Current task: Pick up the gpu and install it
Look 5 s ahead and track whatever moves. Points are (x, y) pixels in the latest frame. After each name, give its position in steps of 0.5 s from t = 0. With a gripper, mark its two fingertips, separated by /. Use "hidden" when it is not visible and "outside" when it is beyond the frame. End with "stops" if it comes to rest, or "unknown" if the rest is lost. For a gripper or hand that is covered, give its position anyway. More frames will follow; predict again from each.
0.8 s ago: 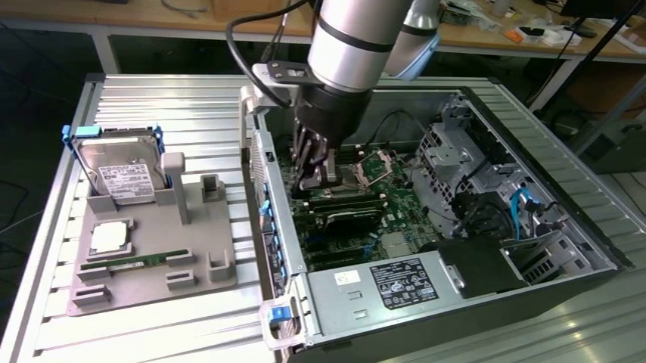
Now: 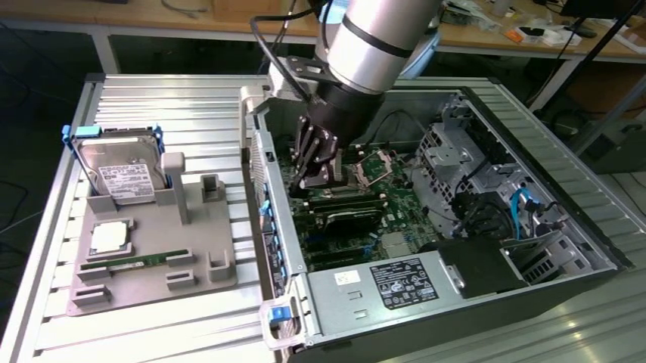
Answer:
gripper: (299, 192)/(299, 192) (300, 194)/(300, 194) (299, 201)/(299, 201) (294, 201)/(294, 202) (293, 202)/(293, 203) (293, 203)/(293, 203) (292, 204)/(292, 205) (291, 206)/(291, 206) (294, 204)/(294, 205) (294, 203)/(294, 203) (289, 202)/(290, 202)

